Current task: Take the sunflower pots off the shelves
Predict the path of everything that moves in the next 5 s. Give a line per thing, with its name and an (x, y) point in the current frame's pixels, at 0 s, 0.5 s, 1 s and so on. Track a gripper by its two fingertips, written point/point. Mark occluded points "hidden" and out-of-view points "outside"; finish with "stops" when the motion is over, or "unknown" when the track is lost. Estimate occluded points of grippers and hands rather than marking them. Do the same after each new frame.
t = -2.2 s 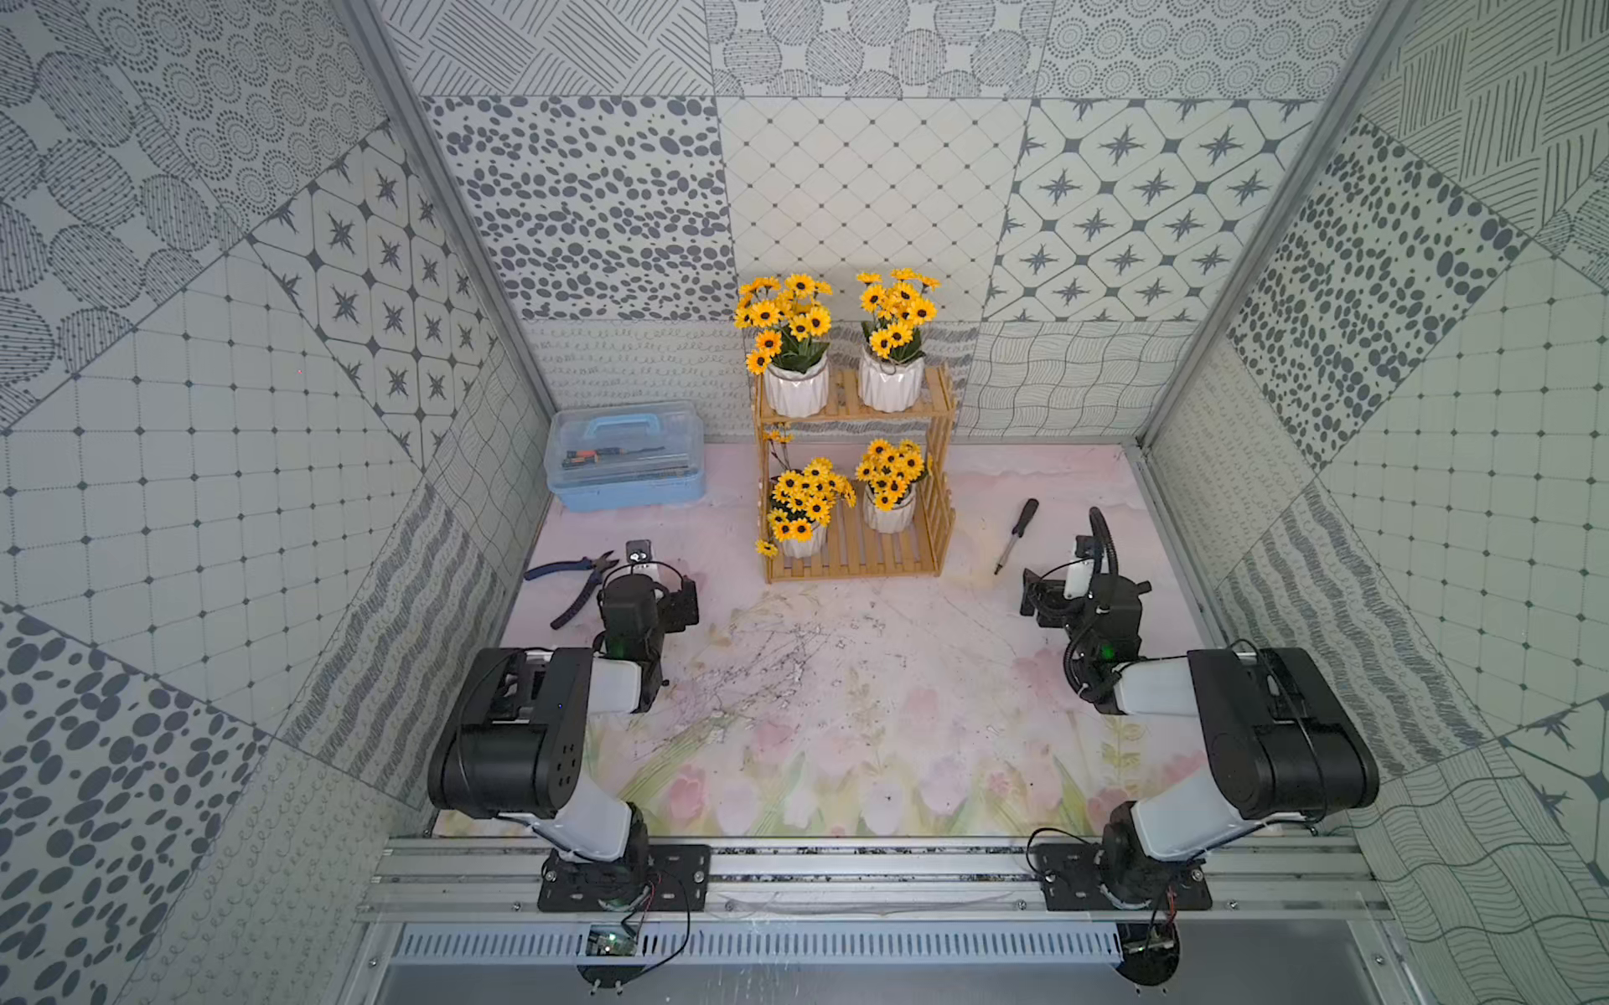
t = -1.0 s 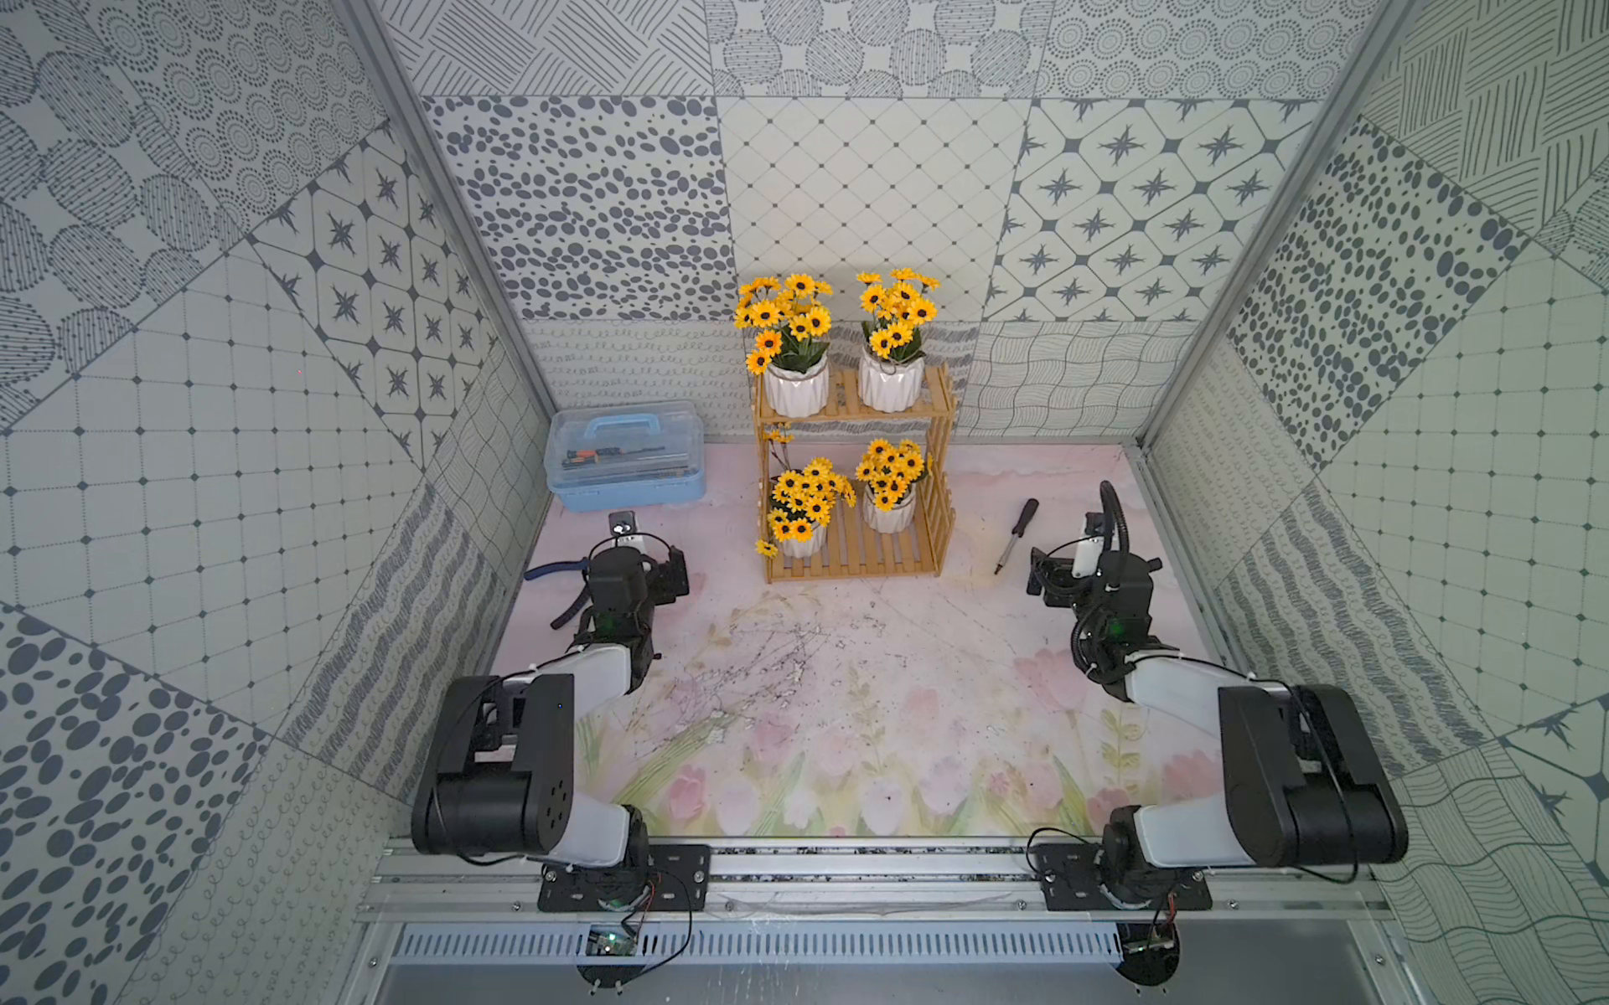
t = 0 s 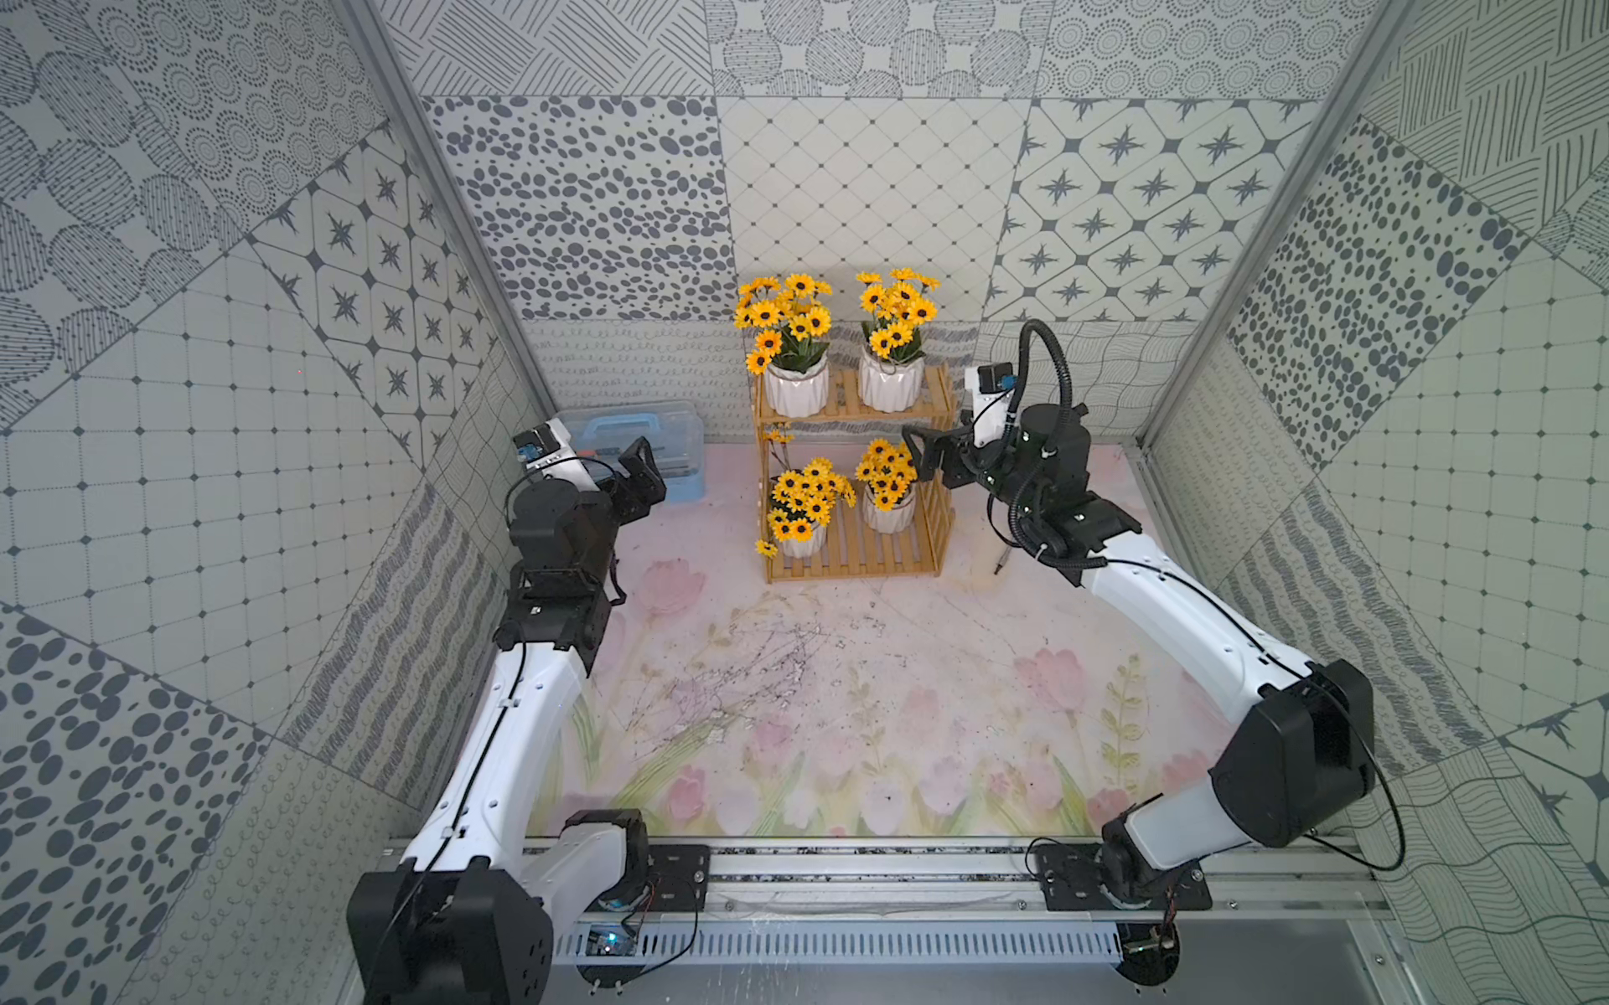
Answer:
robot's left gripper: (585, 466)/(644, 442) (620, 446)/(676, 433) (630, 438)/(687, 430) stops
robot's right gripper: (905, 429)/(960, 416) (882, 414)/(936, 397) (874, 384)/(927, 367) (874, 368)/(927, 351) (865, 374)/(915, 358) stops

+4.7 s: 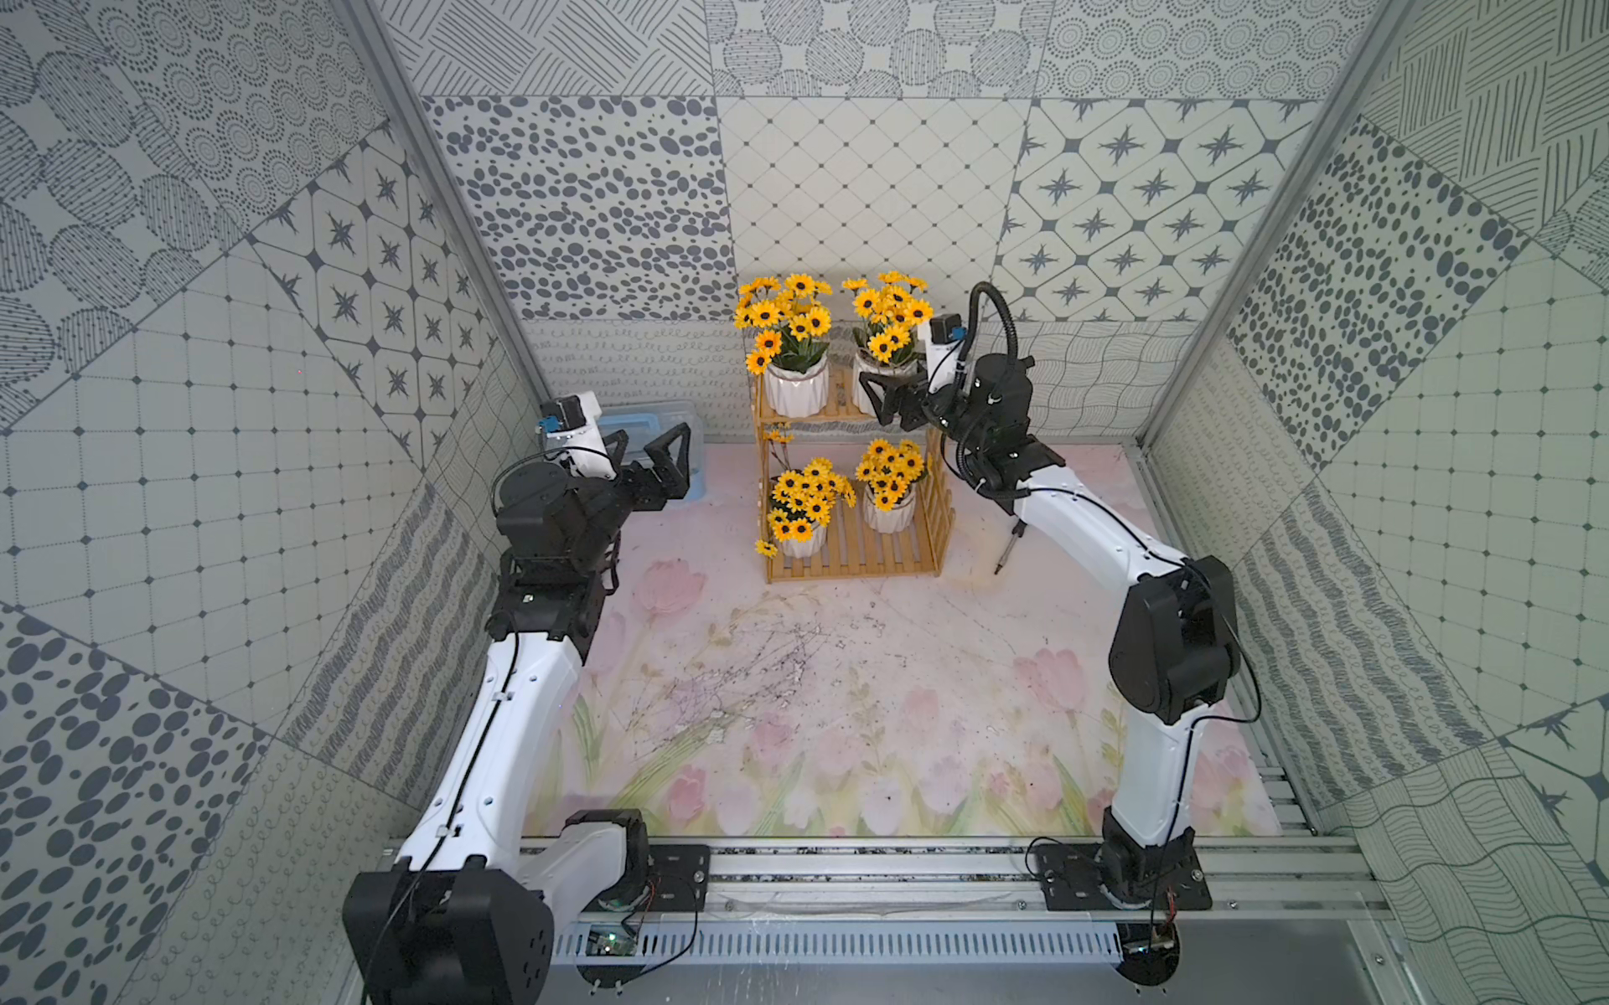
sunflowers in white ribbed pot: (888, 344) (886, 366) (885, 388) (876, 430) (868, 487) (867, 537) (859, 569) (847, 589) (839, 605) stops
robot's right gripper: (861, 375)/(906, 358) (868, 376)/(913, 357) (867, 410)/(911, 386) (854, 466)/(898, 437) (847, 525)/(889, 494) (846, 582)/(885, 552) (842, 610)/(880, 582) (833, 647)/(870, 613) stops

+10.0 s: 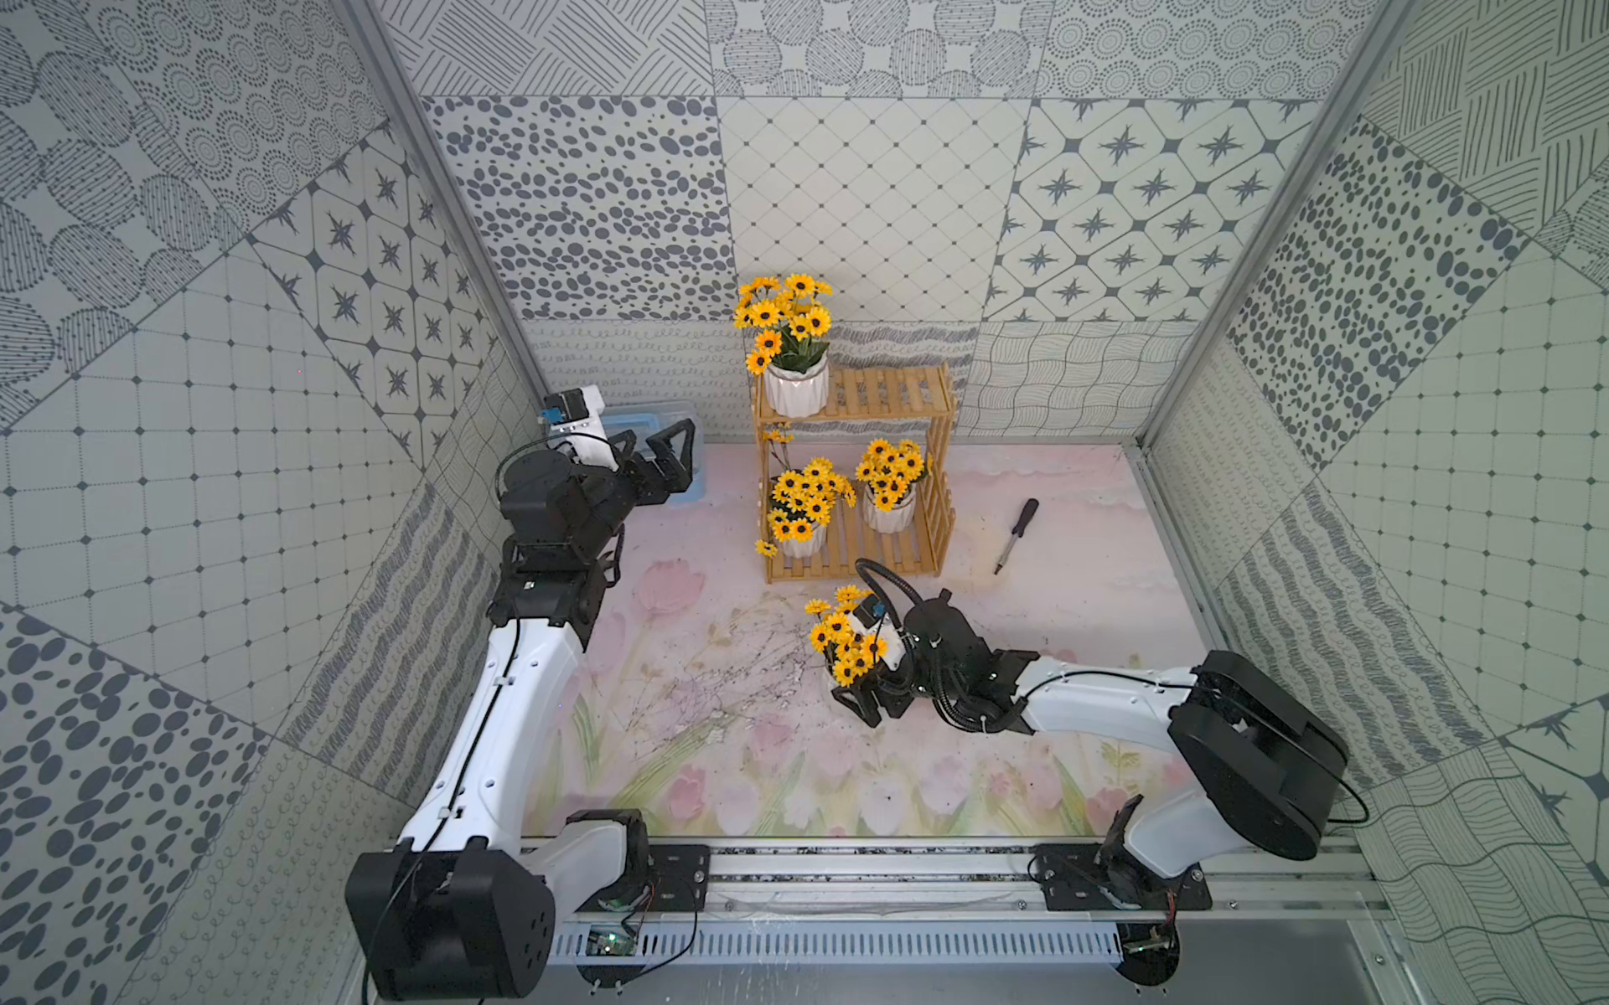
robot's left gripper: (634, 433)/(690, 425) (638, 435)/(693, 425) (642, 435)/(695, 425) (643, 428)/(696, 418) (669, 396)/(722, 394) (738, 417)/(792, 432) (766, 423)/(822, 445) (766, 408)/(823, 433) (768, 394)/(825, 419) (774, 379)/(830, 404) (775, 372)/(832, 397)
robot's right gripper: (836, 691)/(873, 650) (848, 665)/(891, 630) (842, 667)/(880, 630) (845, 648)/(881, 606) (879, 550)/(920, 528) (930, 487)/(971, 490) stops

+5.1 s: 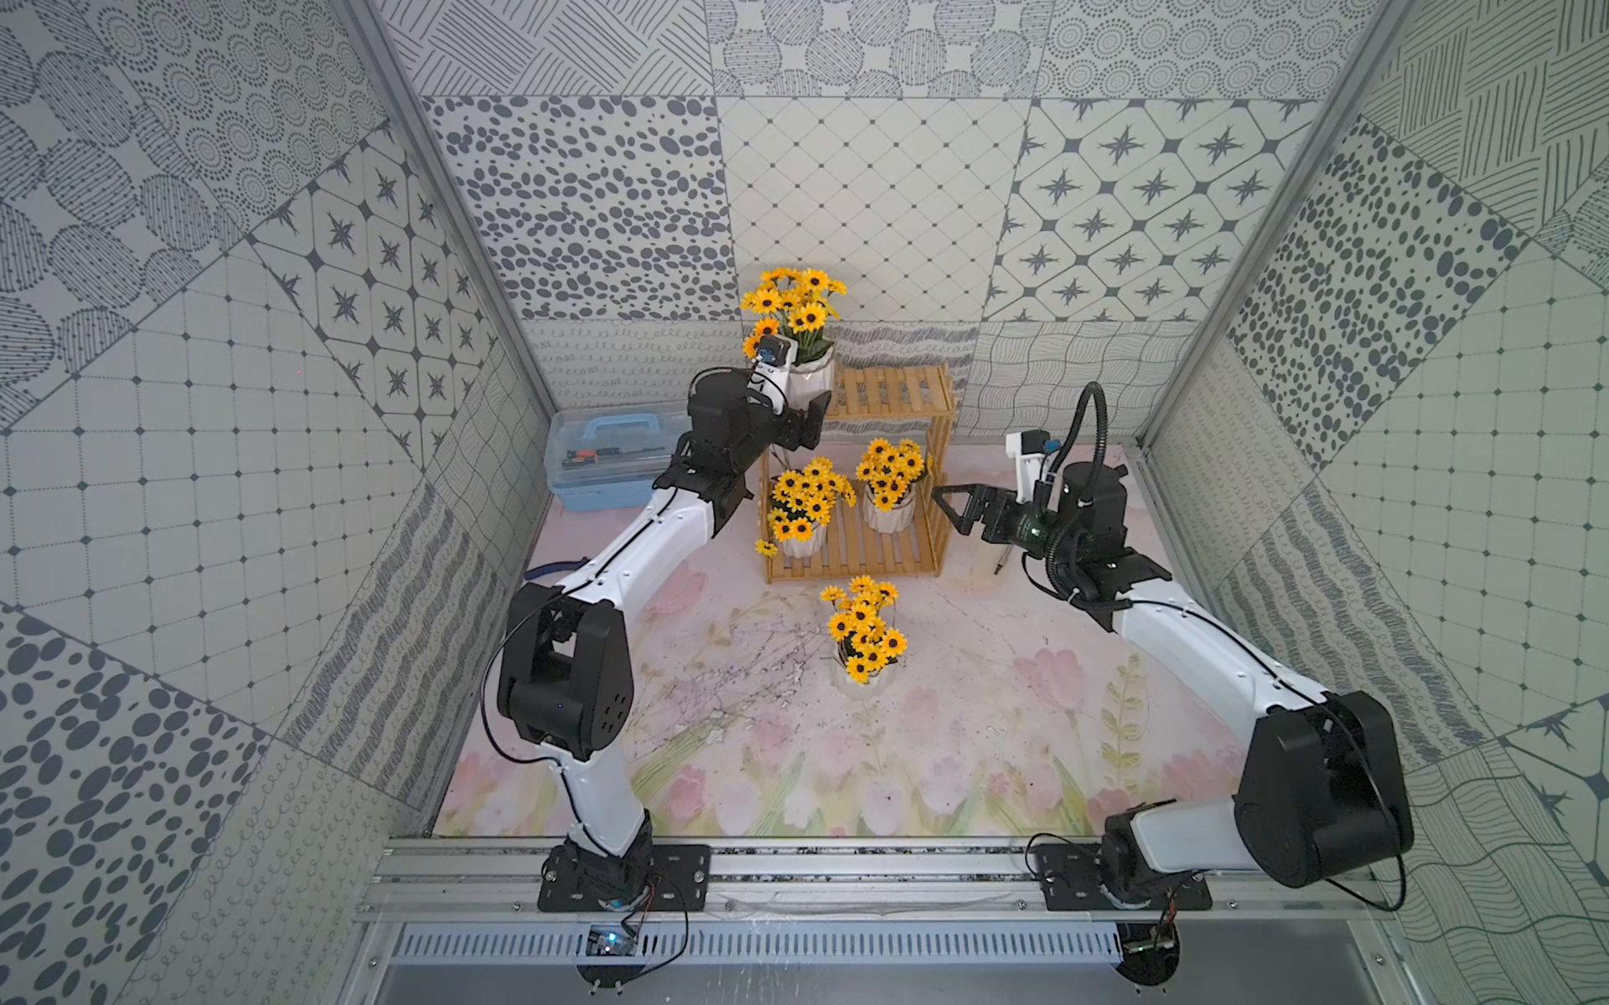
robot's right gripper: (936, 491)/(971, 497) (937, 492)/(973, 497) (938, 494)/(975, 498) (940, 495)/(976, 500) (940, 497)/(976, 501) (940, 497)/(976, 501) (942, 496)/(977, 499) (944, 444)/(980, 450) (919, 276)/(957, 287) (898, 324)/(938, 332) (874, 348)/(917, 350)

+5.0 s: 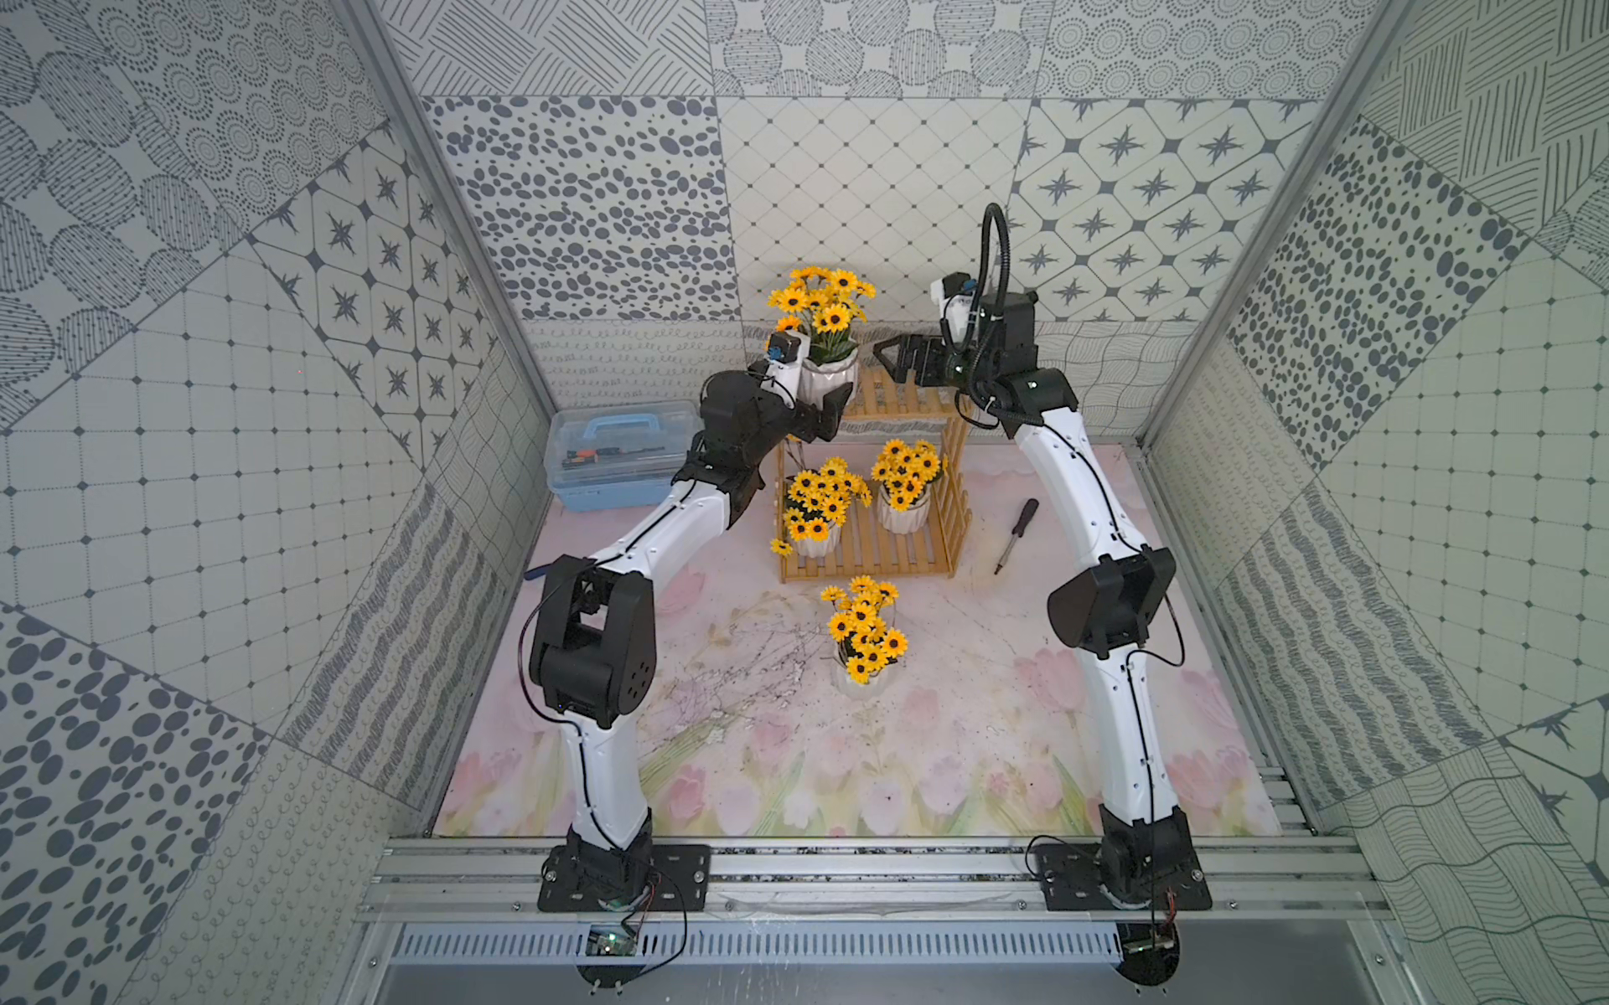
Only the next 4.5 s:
sunflowers in white ribbed pot: (825, 337) (823, 339) (822, 342) (822, 342) (821, 342) (817, 342) (822, 334) (814, 334) (775, 382) (735, 430)
robot's left gripper: (804, 361)/(856, 386) (808, 361)/(859, 387) (811, 359)/(860, 385) (811, 359)/(860, 384) (811, 359)/(860, 384) (807, 359)/(857, 382) (811, 350)/(861, 375) (800, 351)/(852, 381) (745, 387)/(808, 423) (705, 444)/(772, 470)
robot's right gripper: (875, 348)/(918, 349) (854, 360)/(901, 356) (851, 365)/(898, 357) (852, 370)/(899, 359) (852, 372)/(899, 361) (855, 365)/(905, 354) (862, 374)/(915, 363) (939, 382)/(997, 380) (938, 421)/(992, 423) (942, 440)/(996, 442)

